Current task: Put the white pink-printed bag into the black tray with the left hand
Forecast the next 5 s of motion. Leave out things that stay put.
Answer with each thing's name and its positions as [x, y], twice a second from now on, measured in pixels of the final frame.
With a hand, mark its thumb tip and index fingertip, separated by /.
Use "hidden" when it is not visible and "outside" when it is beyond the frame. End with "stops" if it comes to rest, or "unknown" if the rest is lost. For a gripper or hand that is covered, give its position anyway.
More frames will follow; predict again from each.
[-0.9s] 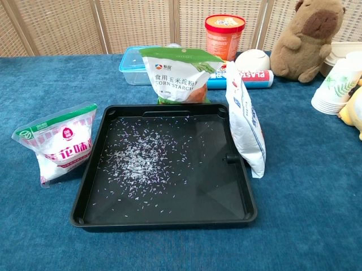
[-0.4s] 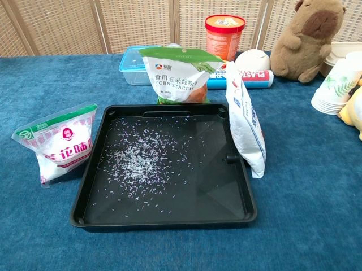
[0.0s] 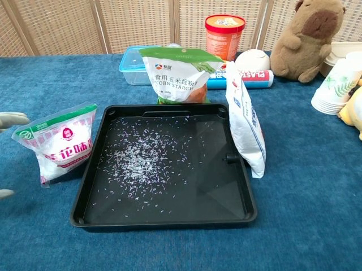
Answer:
white pink-printed bag: [59, 143] [59, 143] [59, 144] [55, 140] [56, 122] [82, 116] [99, 118] [107, 112] [90, 100] [67, 107] [69, 137]
left robot hand: [13, 193]/[29, 120] [50, 184]/[57, 114] [73, 176]/[69, 118] [65, 160]/[62, 122] [57, 137]/[67, 106] [76, 110]/[95, 97] [94, 98]/[113, 97] [95, 91]/[116, 87] [69, 97]/[84, 78] [54, 117]/[53, 98] [50, 143]/[58, 87]

